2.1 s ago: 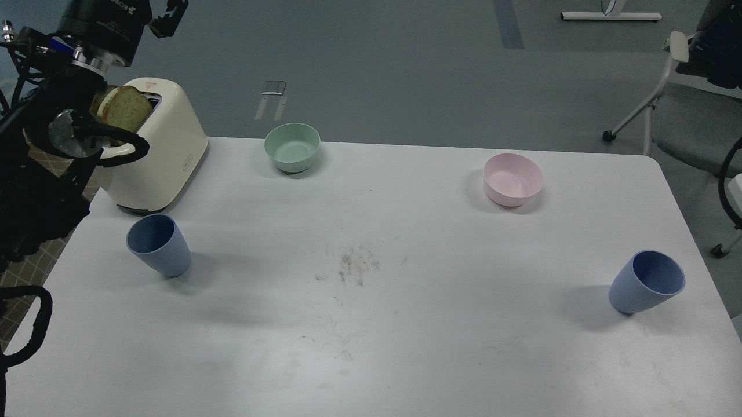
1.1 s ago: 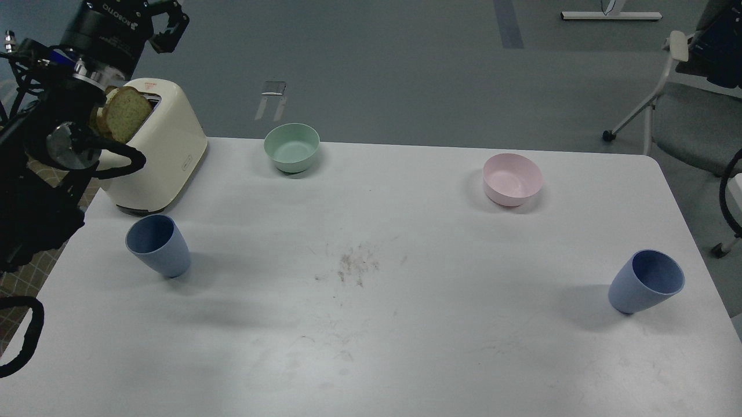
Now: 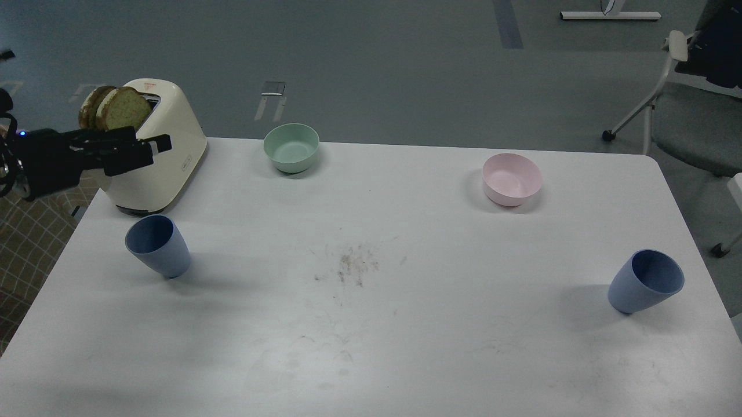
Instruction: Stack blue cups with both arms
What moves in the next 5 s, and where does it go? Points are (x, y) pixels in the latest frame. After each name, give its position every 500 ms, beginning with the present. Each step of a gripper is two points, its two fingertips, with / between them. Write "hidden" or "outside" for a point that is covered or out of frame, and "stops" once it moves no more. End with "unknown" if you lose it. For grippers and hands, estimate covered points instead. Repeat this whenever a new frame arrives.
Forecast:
blue cup: (159, 246) (159, 246) (159, 246) (158, 242) (179, 201) (276, 164) (371, 234) (380, 248) stops
robot's left gripper: (172, 140)/(140, 133) (142, 207)/(116, 196) (145, 223)/(129, 219) (137, 221)/(137, 221) (154, 197)/(154, 197) (268, 136)/(268, 136) (369, 205)/(369, 205) (381, 223)/(379, 219) (389, 215)/(368, 184) outside/(323, 24) outside
robot's right gripper: outside outside outside outside outside outside outside outside outside outside (705, 156)/outside

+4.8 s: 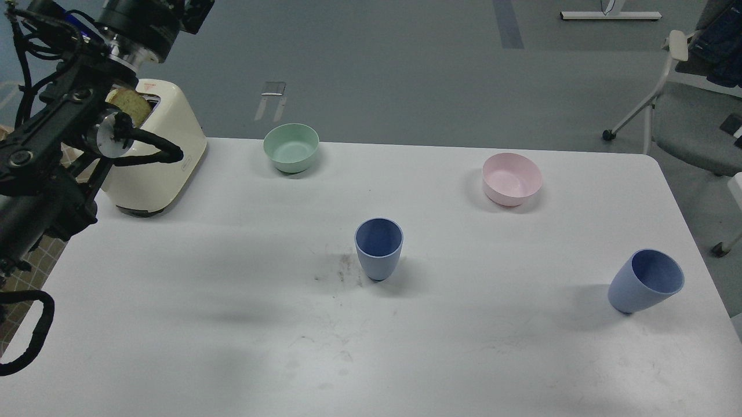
blue cup: (646, 281) (646, 281) (646, 281) (643, 284) (643, 213) (537, 207) (429, 202) (388, 210) (385, 220) (382, 228) (380, 227)
robot's right gripper: (728, 121)/outside (662, 239)/(711, 242) (650, 270)/(678, 272) (670, 274)/(671, 274) (673, 205)/(673, 205) (537, 39)/(537, 39) (409, 161)/(409, 161) (403, 192)/(403, 192) (400, 198)/(403, 196) (379, 213)/(413, 191) (412, 48)/(453, 48)

